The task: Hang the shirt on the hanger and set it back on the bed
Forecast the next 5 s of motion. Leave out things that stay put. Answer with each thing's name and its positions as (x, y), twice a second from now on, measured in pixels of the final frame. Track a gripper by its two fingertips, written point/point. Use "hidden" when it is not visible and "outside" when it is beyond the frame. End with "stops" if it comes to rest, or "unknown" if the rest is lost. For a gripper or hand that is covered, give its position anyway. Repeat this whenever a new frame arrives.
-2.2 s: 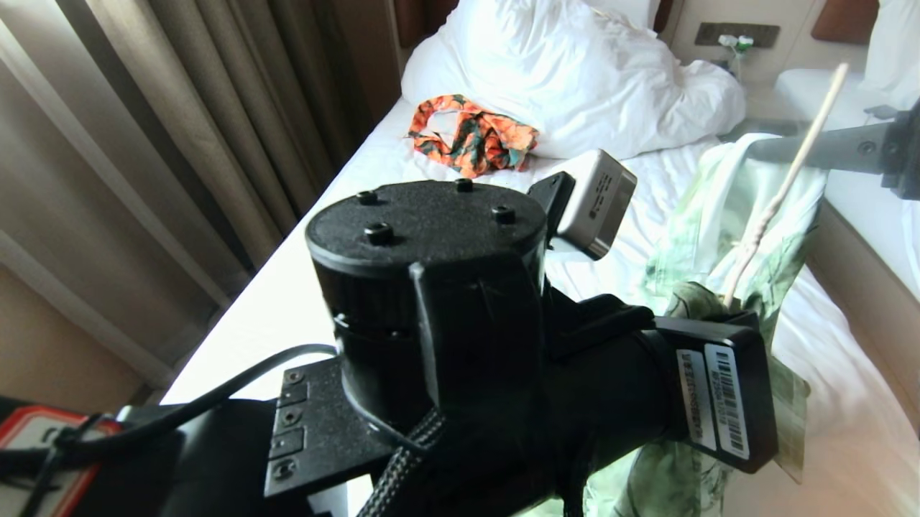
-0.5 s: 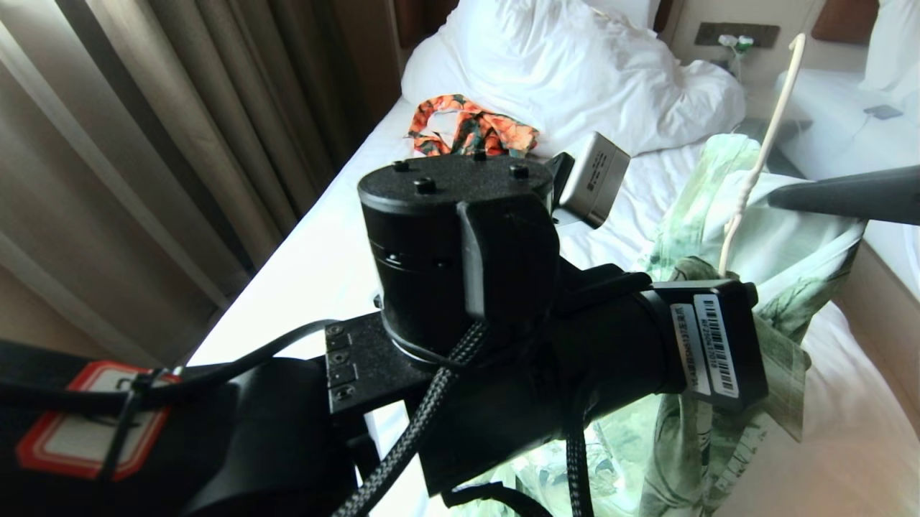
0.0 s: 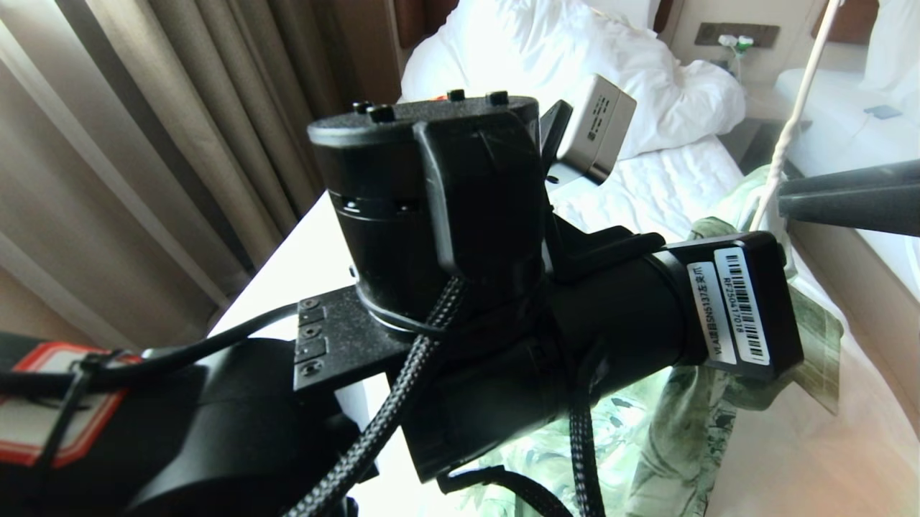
green patterned shirt: (673, 381) (673, 381) (673, 381) (673, 381) (673, 381) (673, 381) (673, 381) (674, 379) (678, 371) (684, 355) (687, 343)
cream wire hanger: (750, 241) (750, 239) (755, 236) (754, 234) (755, 229) (756, 227) (756, 227) (754, 232) (743, 242) (726, 253) (728, 263)
robot's left gripper: (753, 253)/(764, 253) (755, 252)/(766, 251) (759, 252)/(771, 251) (759, 250)/(770, 249) (758, 245)/(770, 244) (757, 245)/(769, 244) (758, 245)/(769, 244) (756, 244)/(768, 243) (751, 263)/(762, 263) (725, 262)/(734, 261) (727, 277)/(735, 277)
robot's right gripper: (776, 193)/(772, 178) (829, 121)/(813, 122) (810, 109)/(810, 109) (824, 123)/(825, 123) (796, 155)/(823, 156) (756, 157)/(792, 166) (726, 150)/(761, 170) (713, 159)/(725, 166) (739, 122)/(740, 122) (764, 99)/(764, 100) (762, 111)/(762, 112)

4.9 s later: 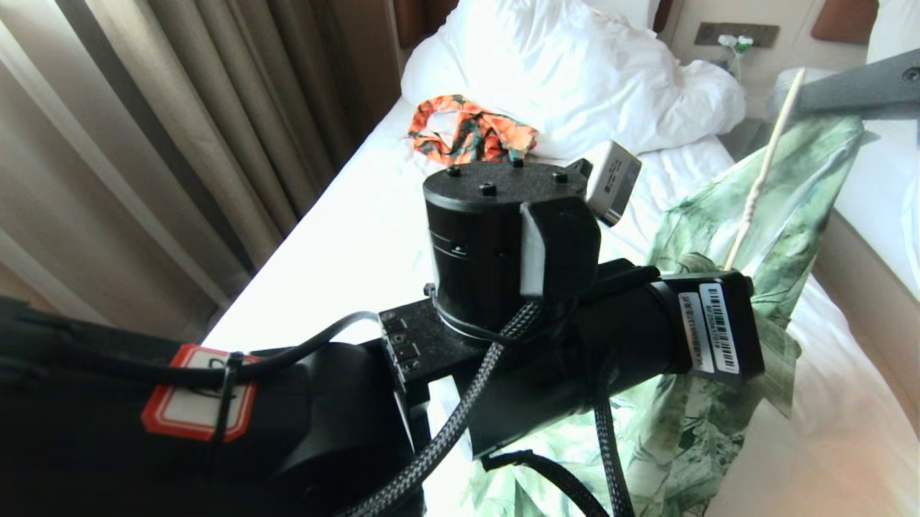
green patterned shirt: (687, 348) (686, 331) (685, 316) (689, 313) (678, 306) (666, 300) (664, 299) (664, 301) (662, 306) (659, 311) (655, 316)
cream wire hanger: (727, 273) (728, 234) (729, 200) (733, 194) (724, 180) (716, 167) (714, 164) (714, 166) (712, 167) (708, 168) (704, 169)
robot's left gripper: (729, 283)/(737, 283) (717, 252)/(726, 250) (734, 213)/(743, 211) (735, 199)/(744, 196) (725, 170)/(734, 167) (721, 165)/(730, 162) (720, 164)/(729, 161) (720, 169)/(730, 166) (719, 168)/(729, 165) (704, 169)/(713, 166) (694, 170)/(711, 165)
robot's right gripper: (758, 97)/(758, 98) (771, 127)/(771, 128) (767, 106)/(766, 107) (784, 122)/(783, 122) (798, 115)/(766, 133) (848, 20)/(810, 54) (776, 23)/(776, 25) (725, 53)/(737, 49) (679, 64)/(690, 56) (674, 73)/(675, 73) (673, 75)/(674, 74)

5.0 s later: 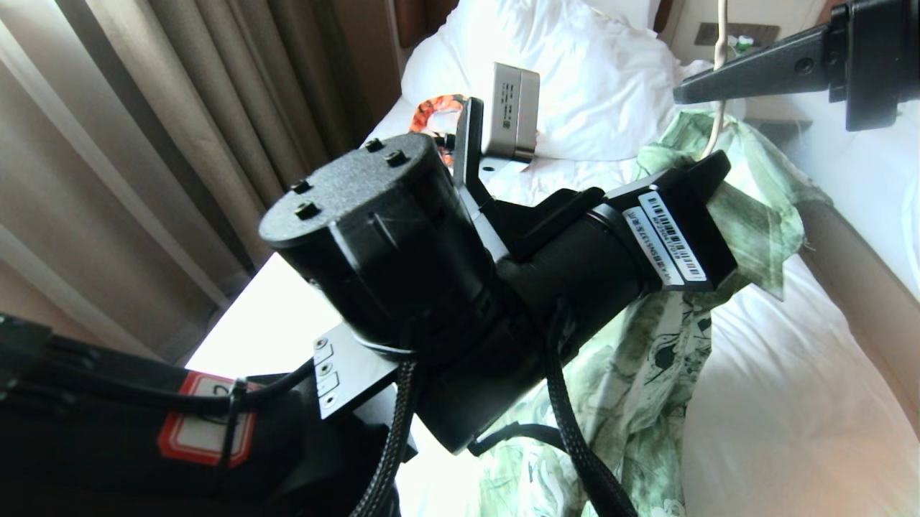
green patterned shirt: (655, 316) (661, 317) (667, 319) (667, 319) (667, 322) (663, 302) (657, 272) (658, 237) (665, 225) (658, 222) (671, 197)
cream wire hanger: (704, 169) (714, 168) (723, 167) (742, 161) (750, 164) (744, 148) (736, 121) (725, 106) (721, 110) (713, 109) (718, 83)
robot's left gripper: (694, 170)/(711, 165) (651, 164)/(746, 134) (582, 111)/(684, 62) (475, 78)/(544, 18) (482, 40)/(485, 37) (452, 18)/(453, 17) (427, 10)/(428, 9) (401, 4)/(402, 2) (443, 37)/(444, 35) (534, 133)/(536, 132) (504, 161)/(506, 161)
robot's right gripper: (673, 75)/(674, 74) (677, 71)/(678, 71) (701, 56)/(702, 55) (729, 54)/(731, 53) (738, 65)/(740, 64) (751, 52)/(752, 52) (757, 5)/(759, 5) outside outside (742, 7)/(744, 6) outside

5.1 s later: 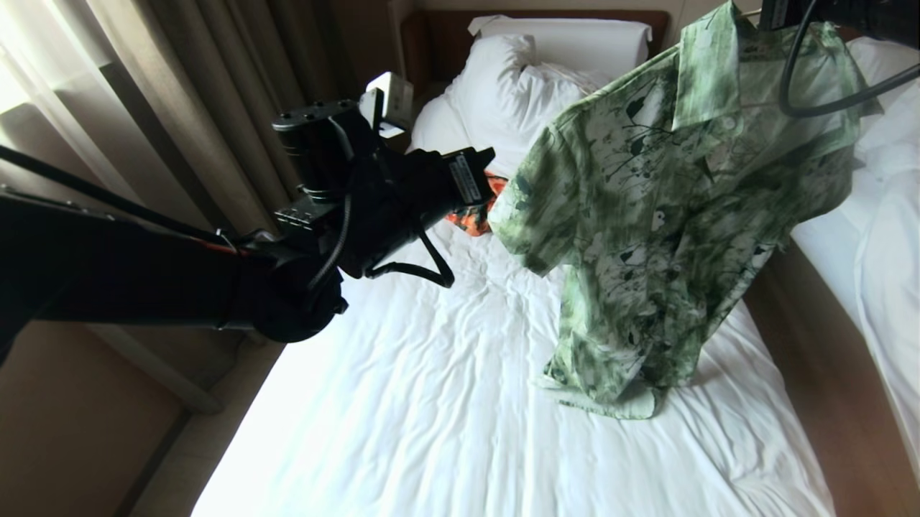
green patterned shirt: (673, 194) (666, 188) (652, 183) (645, 184) (642, 188) (625, 201) (596, 220) (560, 235) (546, 245) (547, 246) (567, 236)
cream wire hanger: (719, 79) (712, 67) (699, 57) (693, 58) (686, 67) (660, 93) (617, 118) (587, 123) (578, 132) (587, 133) (632, 127)
robot's left gripper: (490, 155)/(491, 155) (410, 132)/(411, 132) (388, 122)/(389, 122) (382, 113)/(383, 112) (417, 116)/(418, 116) (543, 180)/(545, 180) (549, 192)/(579, 190) (525, 183)/(588, 177) (524, 172)/(583, 165) (541, 167)/(543, 167) (470, 124)/(471, 124)
robot's right gripper: outside outside outside outside outside outside (636, 14)/(638, 13) (601, 19)/(603, 18) (584, 26)/(587, 26) (585, 29)/(587, 29) (655, 33)/(657, 32)

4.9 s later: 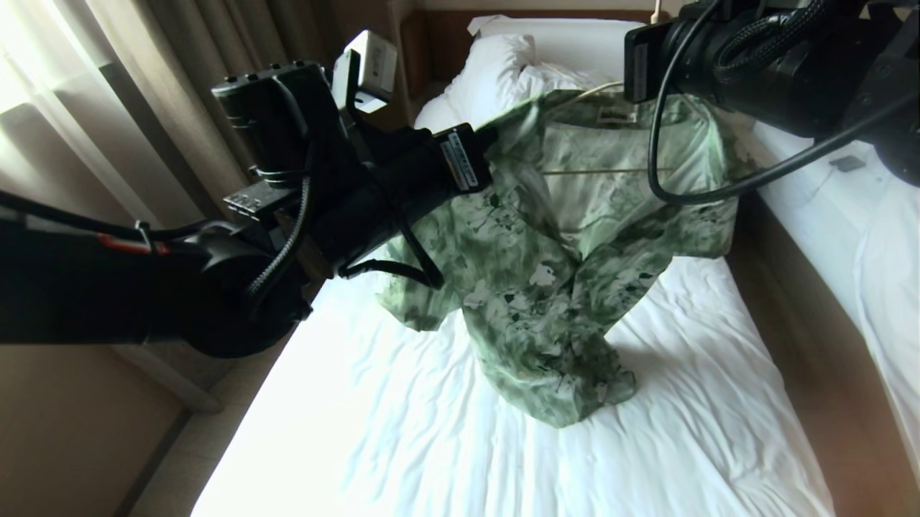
green patterned shirt: (561, 241) (585, 220) (589, 225) (597, 237) (630, 267) (613, 291) (598, 338) (595, 353) stops
cream wire hanger: (621, 129) (661, 121) (653, 129) (641, 138) (626, 152) (596, 169) (578, 214) (597, 289) (606, 326) (605, 342) (604, 358)
robot's left gripper: (490, 135)/(491, 135) (442, 128)/(443, 127) (438, 148)/(439, 148) (432, 151)/(448, 150) (426, 149)/(449, 146) (418, 142)/(419, 142) (403, 136)/(404, 136) (402, 133)/(402, 133) (396, 127)/(397, 127) (383, 112)/(384, 112) (376, 103)/(377, 102)
robot's right gripper: (633, 32)/(635, 31) (696, 32)/(699, 31) (688, 39)/(690, 38) (664, 54)/(666, 53) (644, 74)/(646, 73) (626, 100)/(628, 99) (604, 157)/(605, 157) (617, 243)/(618, 243) (615, 288)/(616, 288) (601, 300)/(615, 295) (599, 307)/(628, 297)

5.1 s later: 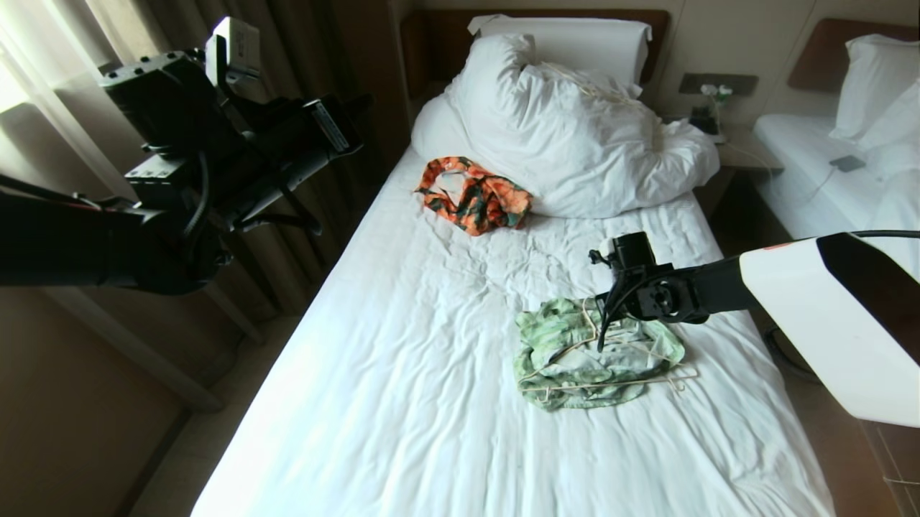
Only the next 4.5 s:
robot's left gripper: (371, 102)/(372, 101) (356, 88)/(357, 88) (273, 148)/(274, 148) outside outside outside outside outside stops
robot's right gripper: (602, 300)/(626, 292) (656, 281)/(657, 281) (799, 248)/(800, 248) (871, 143)/(872, 143) outside outside outside outside stops

